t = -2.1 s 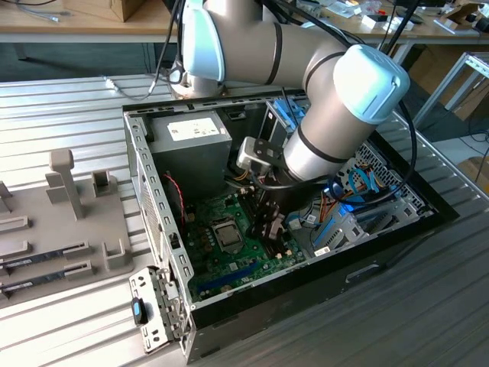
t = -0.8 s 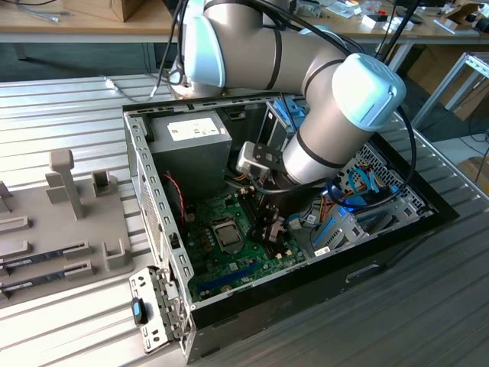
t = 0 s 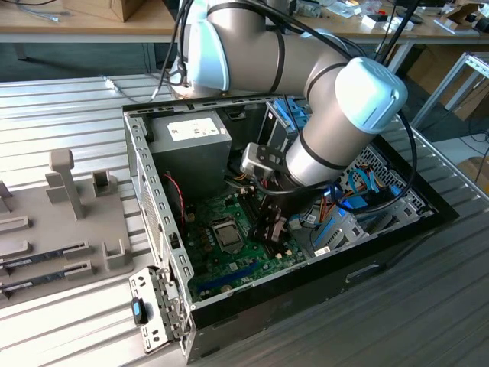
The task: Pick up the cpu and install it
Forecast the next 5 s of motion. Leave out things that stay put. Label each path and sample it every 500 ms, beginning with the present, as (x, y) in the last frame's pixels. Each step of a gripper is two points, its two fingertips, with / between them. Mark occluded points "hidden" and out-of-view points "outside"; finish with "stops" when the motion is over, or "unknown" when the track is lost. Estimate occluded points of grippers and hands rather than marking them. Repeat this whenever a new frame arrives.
gripper: (256, 237)/(256, 238) (256, 238)/(256, 238) (256, 238)/(256, 238) (256, 238)/(256, 238) (256, 236)/(256, 236) (252, 236)/(252, 236) (247, 237)/(247, 238) (243, 238)/(243, 239) (244, 239)/(244, 239) (246, 239)/(246, 239) (247, 239)/(247, 239)

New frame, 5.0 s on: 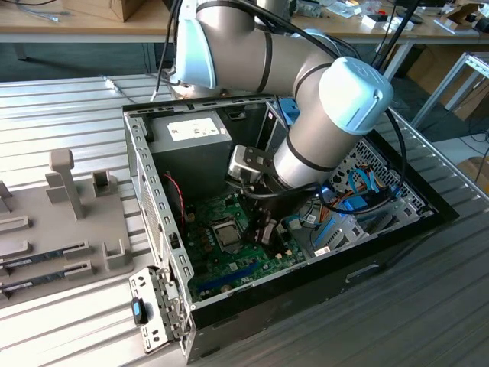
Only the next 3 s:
gripper: (247, 239)/(247, 239) (250, 239)/(250, 239) (252, 239)/(252, 240) (252, 239)/(252, 239) (254, 233)/(254, 234) (256, 227)/(256, 227) (260, 218)/(260, 218)

